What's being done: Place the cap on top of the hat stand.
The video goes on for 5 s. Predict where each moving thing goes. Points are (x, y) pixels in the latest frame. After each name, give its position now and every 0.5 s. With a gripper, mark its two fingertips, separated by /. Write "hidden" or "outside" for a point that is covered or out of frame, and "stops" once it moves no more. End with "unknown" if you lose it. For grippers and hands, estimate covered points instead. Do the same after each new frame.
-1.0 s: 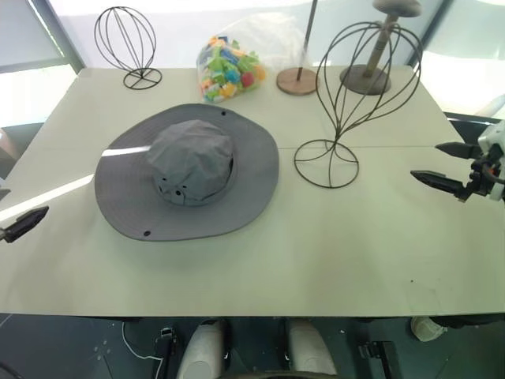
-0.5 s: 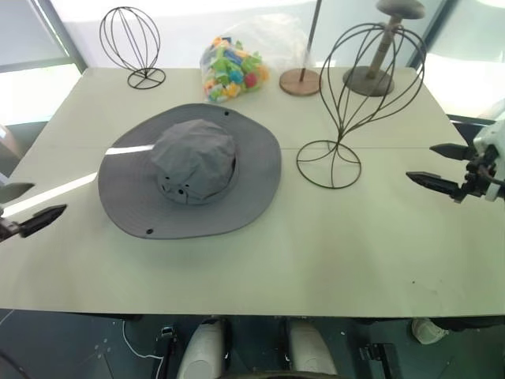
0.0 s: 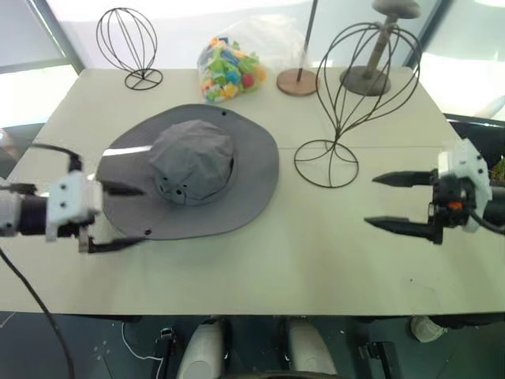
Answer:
gray wide-brimmed hat: (189, 171) (189, 171) (194, 163) (152, 140) (190, 49) (273, 56) (356, 62) (404, 67) (395, 76) (386, 85) (380, 92)
left gripper: (146, 193)/(147, 238) (185, 212)/(179, 252) (196, 188)/(190, 210) (181, 165)/(183, 171) (194, 52)/(197, 57) (256, 69)/(257, 74) (317, 86)/(316, 90) (353, 91)/(349, 96) (344, 95)/(337, 103) (335, 99)/(325, 110) (324, 102)/(307, 119)
right gripper: (372, 180)/(364, 220) (357, 201)/(350, 247) (357, 197)/(347, 243) (358, 184)/(347, 230) (416, 133)/(392, 174) outside outside outside outside outside outside

